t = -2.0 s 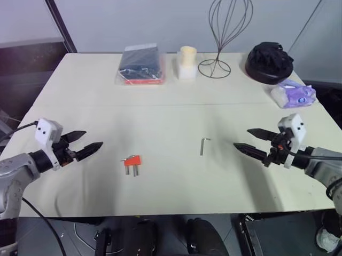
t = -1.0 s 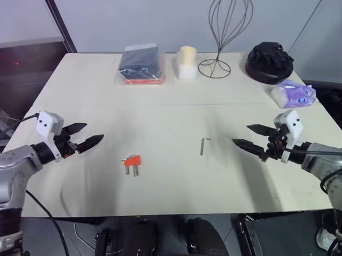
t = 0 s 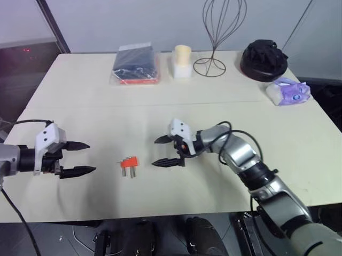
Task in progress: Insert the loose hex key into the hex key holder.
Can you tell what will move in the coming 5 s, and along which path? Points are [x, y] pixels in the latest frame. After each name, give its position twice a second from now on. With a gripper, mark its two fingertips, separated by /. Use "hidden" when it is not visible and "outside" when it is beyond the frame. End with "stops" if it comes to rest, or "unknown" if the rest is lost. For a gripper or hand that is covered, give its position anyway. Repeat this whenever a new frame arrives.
orange hex key holder: [128, 164] [126, 166] [123, 167] [121, 167] [141, 108] [154, 84] [154, 86] stops
left gripper: [90, 147]/[97, 168] [92, 150]/[101, 171] [90, 153]/[100, 173] [90, 149]/[102, 170] [102, 126]/[114, 142] [144, 81]/[155, 91] [150, 83]/[158, 90] [155, 85]/[161, 89] [155, 84]/[163, 91] [154, 83]/[163, 91] [158, 85]/[163, 88]
right gripper: [154, 142]/[151, 164] [135, 150]/[137, 172] [128, 149]/[129, 171] [125, 160]/[126, 169] [146, 99]/[147, 111] [159, 76]/[161, 87] [158, 78]/[160, 90] [157, 81]/[159, 92] [157, 81]/[159, 93] [158, 80]/[160, 92] [160, 79]/[162, 97]

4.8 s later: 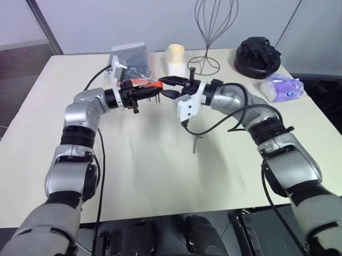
orange hex key holder: [153, 88] [153, 86] [151, 106] [152, 115] [154, 114] [151, 113] [148, 113] [164, 90] [169, 81] stops
silver hex key: [195, 144] [196, 144] [199, 144] [199, 145] [198, 145] [199, 133] [201, 115] [187, 53] [177, 46] [175, 51] [174, 52]
left gripper: [158, 85]/[163, 89] [158, 84]/[162, 88] [155, 104]/[160, 108] [157, 113]/[161, 117] [158, 112]/[163, 117] [156, 111]/[161, 115] [152, 110]/[157, 114] [168, 87]/[173, 91] [173, 78]/[178, 82] stops
right gripper: [158, 79]/[160, 91] [162, 80]/[163, 105] [188, 115]/[178, 129] [199, 135]/[186, 141] [196, 139]/[186, 142] [195, 128]/[188, 131] [196, 109]/[192, 111] [188, 47]/[183, 47] [179, 40]/[175, 41] [176, 45]/[172, 46] [176, 46]/[172, 47]

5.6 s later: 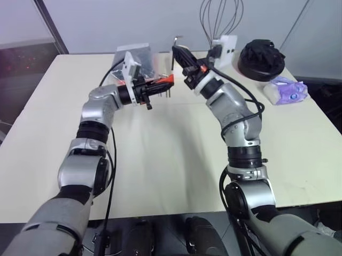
silver hex key: [174, 52] [173, 53] [174, 53] [175, 54] [174, 55] [174, 55] [173, 56] [173, 54] [170, 54] [171, 57] [171, 60]
right gripper: [176, 45]/[172, 46] [175, 47]/[171, 48] [176, 47]/[172, 48] [176, 48]/[172, 49] [175, 48]/[171, 49] [176, 49]/[172, 50] [174, 50]/[171, 50] [176, 50]/[170, 51] [178, 53]/[164, 56] [176, 54]/[166, 56] [174, 56]/[167, 57]

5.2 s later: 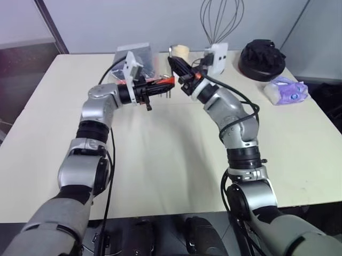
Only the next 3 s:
orange hex key holder: [166, 84] [165, 81] [164, 78] [163, 78] [161, 82] [150, 108] [143, 133]
silver hex key: [172, 61] [172, 58] [171, 59] [170, 71] [168, 82] [156, 108] [149, 133]
left gripper: [170, 81]/[175, 85] [169, 78]/[174, 82] [168, 76]/[173, 79] [167, 75]/[172, 78] [165, 79]/[170, 83] [154, 106]/[158, 110] [143, 130]/[153, 134]
right gripper: [173, 56]/[168, 57] [173, 54]/[168, 55] [173, 55]/[168, 55] [173, 62]/[166, 65] [186, 65]/[174, 72] [212, 97]/[203, 108] [201, 115]/[194, 127]

